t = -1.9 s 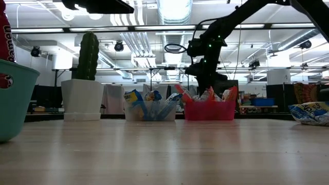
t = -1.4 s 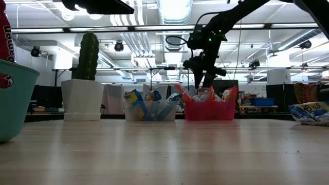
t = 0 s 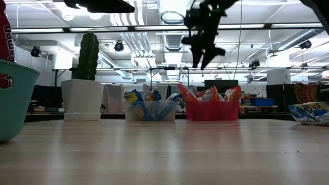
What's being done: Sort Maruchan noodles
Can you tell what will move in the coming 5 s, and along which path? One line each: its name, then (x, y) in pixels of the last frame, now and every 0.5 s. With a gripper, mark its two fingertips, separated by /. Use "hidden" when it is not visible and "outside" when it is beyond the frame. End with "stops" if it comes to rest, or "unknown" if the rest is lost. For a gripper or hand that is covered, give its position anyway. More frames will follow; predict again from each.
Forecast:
blue ramen packet: (315, 114) (315, 114) (311, 114) (306, 115) (273, 115) (269, 116) (214, 117) (213, 117) (208, 117) (202, 117) (196, 117)
robot's left gripper: (133, 10)/(130, 10) (133, 11)/(130, 10) (133, 11)/(130, 10) (134, 10)/(131, 8) (134, 10)/(131, 8) (131, 22)/(129, 17) (133, 19)/(131, 13) (150, 31)/(150, 24) (169, 52)/(171, 47) (176, 83)/(179, 81) (180, 94)/(183, 94)
robot's right gripper: (196, 73)/(202, 74) (202, 53)/(204, 59) (318, 94)/(319, 91) (306, 125)/(307, 123) (231, 102)/(232, 102) (267, 120)/(269, 119) (199, 106)/(201, 107) (231, 105)/(232, 105) (214, 112)/(215, 113) (213, 101)/(213, 102) (214, 99)/(214, 100)

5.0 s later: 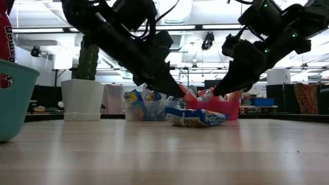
blue ramen packet: (196, 117) (196, 117) (195, 118) (194, 117) (193, 117) (191, 117) (190, 116) (189, 116) (186, 114) (184, 110) (175, 76)
robot's left gripper: (180, 94)/(183, 94) (177, 107)/(179, 107) (174, 121)/(175, 122) (174, 122)/(175, 122) (174, 122)/(175, 122) (174, 122)/(175, 123) (174, 122)/(175, 123) (174, 122)/(175, 123) (174, 122)/(176, 122) (172, 107)/(173, 108) (157, 32)/(157, 31)
robot's right gripper: (214, 99)/(214, 100) (219, 102)/(220, 103) (228, 113)/(235, 119) (225, 115)/(236, 123) (208, 114)/(217, 125) (202, 105)/(211, 118) (204, 110)/(213, 123) (189, 107)/(197, 121) (187, 113)/(192, 121) (188, 108)/(188, 109) (180, 71)/(180, 72)

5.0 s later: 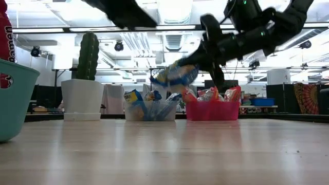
blue ramen packet: (175, 76) (162, 57) (148, 61) (143, 81) (142, 93) (141, 101) (141, 101) (141, 101) (143, 103) (145, 105) (146, 105)
robot's left gripper: (157, 32)/(157, 31) outside outside outside (105, 0)/outside stops
robot's right gripper: (180, 71)/(180, 72) (167, 49)/(168, 49) (152, 52)/(152, 53) (144, 73)/(145, 73) (139, 93)/(139, 93) (139, 106)/(139, 105) (137, 102)/(141, 100) (136, 85)/(142, 84) (135, 89)/(135, 89) (138, 103)/(139, 103) (135, 97)/(135, 97)

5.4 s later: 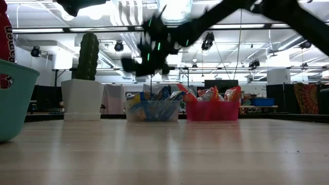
robot's left gripper: (106, 1)/outside (83, 2)/outside (86, 29)/(85, 27) (87, 42)/(85, 41) (81, 26)/(80, 24) (75, 28)/(73, 27) (77, 41)/(75, 40) stops
robot's right gripper: (137, 84)/(137, 84) (157, 41)/(157, 41) (206, 49)/(206, 49) (236, 44)/(236, 44) (259, 41)/(259, 41) (263, 43)/(263, 43) (263, 55)/(263, 55) stops

